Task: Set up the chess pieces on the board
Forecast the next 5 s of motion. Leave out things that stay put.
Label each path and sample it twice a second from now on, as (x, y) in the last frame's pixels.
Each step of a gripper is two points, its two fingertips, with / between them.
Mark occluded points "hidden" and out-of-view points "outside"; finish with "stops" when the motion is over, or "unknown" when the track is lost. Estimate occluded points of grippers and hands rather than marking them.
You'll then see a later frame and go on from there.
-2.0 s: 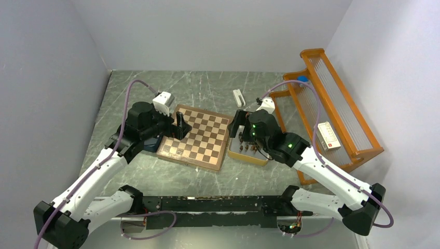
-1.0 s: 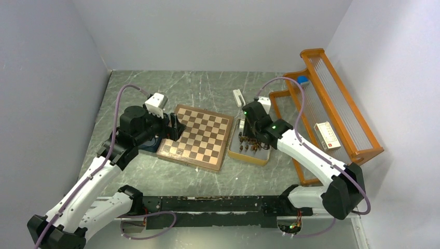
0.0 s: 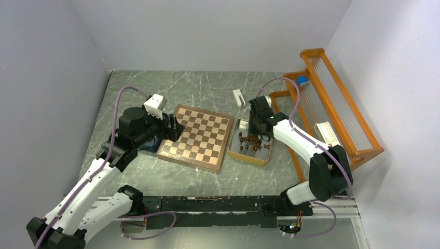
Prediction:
dark brown chess pawn: (258, 142) (258, 142) (258, 142) (259, 141) (255, 128) (241, 129) (229, 132) (227, 135) stops
robot's left gripper: (166, 119)/(184, 126) (166, 119)/(184, 126) (166, 119)/(184, 126) (166, 119)/(184, 126) (167, 119)/(184, 126) (178, 124)/(191, 130) (202, 131)/(209, 132) (215, 133)/(221, 134) (218, 134)/(223, 135) (220, 135)/(225, 135) (222, 137)/(223, 137)
robot's right gripper: (251, 130)/(256, 131) (255, 135)/(260, 136) (255, 138)/(260, 139) (258, 138)/(260, 138) (257, 124)/(259, 124) (247, 125)/(249, 125) (231, 128)/(233, 129) (229, 131)/(231, 132) stops

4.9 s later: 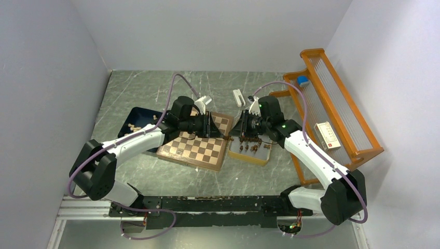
dark brown chess pawn: (228, 138) (219, 132) (193, 123) (183, 118) (181, 116) (180, 116) (180, 116) (180, 116) (180, 116) hidden (180, 116)
tall dark brown chess piece: (245, 139) (237, 140) (238, 138) (239, 138) (240, 138) (240, 138) (240, 137) (240, 136) (232, 125) (222, 108) (222, 103)
robot's left gripper: (221, 136)/(223, 137) (219, 132)/(220, 132) (193, 122)/(194, 122) (181, 117)/(182, 117) (180, 113)/(182, 113) (180, 114)/(182, 114) (178, 115)/(183, 115) (180, 110)/(188, 110) (199, 111)/(204, 112) (213, 118)/(214, 122) (223, 117)/(224, 121)
robot's right gripper: (230, 133)/(231, 134) (232, 135)/(234, 135) (238, 133)/(240, 133) (240, 134)/(242, 133) (241, 133)/(243, 133) (242, 134)/(244, 134) (242, 134)/(244, 134) (242, 133)/(244, 133) (230, 121)/(232, 122) (227, 104)/(228, 106) (229, 101)/(228, 103)

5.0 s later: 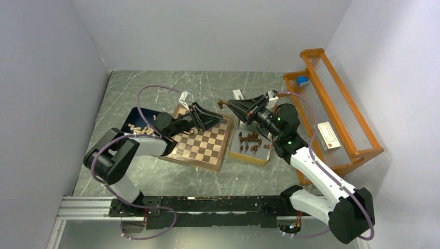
tall dark brown chess piece: (222, 103) (222, 104) (222, 103) (222, 104) (222, 104) (223, 108) (225, 115) (225, 111) stops
robot's left gripper: (223, 117)/(224, 121) (224, 109)/(225, 113) (224, 108)/(225, 115) (223, 107)/(224, 115) (224, 108)/(225, 114) (223, 112)/(223, 112) (209, 112)/(209, 112) (211, 112)/(214, 129) (217, 105)/(221, 124) (226, 108)/(229, 123) (226, 108)/(228, 122)
robot's right gripper: (229, 101)/(228, 103) (229, 102)/(228, 104) (229, 101)/(228, 103) (228, 101)/(228, 103) (228, 103)/(228, 105) (229, 104)/(228, 106) (231, 112)/(231, 113) (230, 107)/(230, 109) stops

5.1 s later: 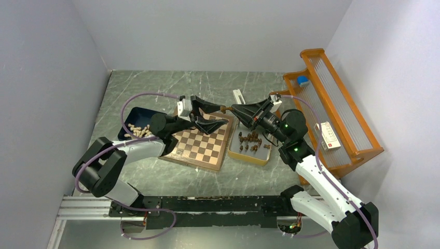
tall dark brown chess piece: (225, 109) (225, 109) (225, 109) (225, 110) (227, 110) (219, 106) (207, 100) (200, 109) (199, 113) stops
small dark brown chess piece: hidden hidden hidden hidden (206, 116) (199, 122) (187, 132) (179, 133) stops
robot's left gripper: (226, 108)/(228, 122) (226, 110)/(228, 120) (226, 110)/(227, 118) (226, 113)/(226, 115) (214, 117)/(214, 119) (198, 120)/(199, 122) (186, 132)/(187, 134) (179, 131)/(180, 133) stops
robot's right gripper: (232, 106)/(232, 107) (232, 106)/(232, 107) (232, 106)/(231, 108) (232, 106)/(231, 108) (233, 109)/(233, 111) (235, 95)/(236, 97) (212, 92)/(214, 92) (198, 106)/(200, 105) (199, 109)/(202, 108) stops

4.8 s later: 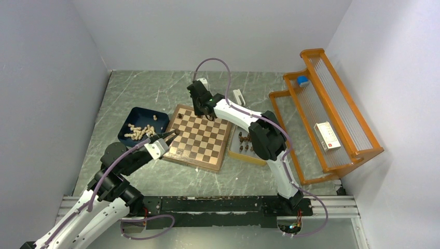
small dark brown chess piece: (177, 132) (177, 132) (177, 132) (177, 132) (185, 132) (191, 134) (187, 137) (191, 141) (197, 147) (197, 150) hidden
robot's left gripper: (177, 130)/(179, 132) (177, 130)/(179, 132) (177, 130)/(179, 132) (178, 130)/(179, 132) (185, 131)/(186, 133) (192, 136)/(193, 137) (183, 135)/(185, 136) (193, 141)/(194, 142) (197, 148)/(198, 149) stops
robot's right gripper: (198, 111)/(200, 111) (198, 111)/(200, 110) (199, 111)/(201, 110) (196, 113)/(205, 112) (206, 97)/(213, 96) (202, 119)/(206, 118) (204, 123)/(209, 123) (200, 134)/(204, 131) (202, 155)/(200, 141) (197, 158)/(194, 145) (197, 155)/(195, 147)

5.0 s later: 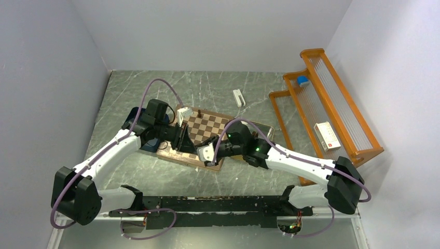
small dark brown chess piece: hidden hidden hidden (197, 146) (198, 140) (200, 137) (201, 135) (201, 134) hidden hidden hidden
robot's left gripper: (197, 151)/(197, 152) (197, 152)/(198, 152) (196, 147)/(198, 148) (194, 139)/(197, 142) (193, 134)/(197, 137) (194, 132)/(198, 135) (195, 132)/(199, 134) (197, 133)/(198, 134) (196, 124)/(197, 125) (186, 114)/(187, 114) (188, 113)/(188, 114)
robot's right gripper: (197, 154)/(195, 147) (198, 152)/(197, 149) (197, 152)/(197, 149) (196, 147)/(196, 143) (195, 142)/(196, 138) (197, 136)/(198, 133) (197, 135)/(199, 132) (199, 134)/(200, 131) (199, 144)/(208, 127) (212, 146)/(225, 126) (218, 143)/(233, 124)

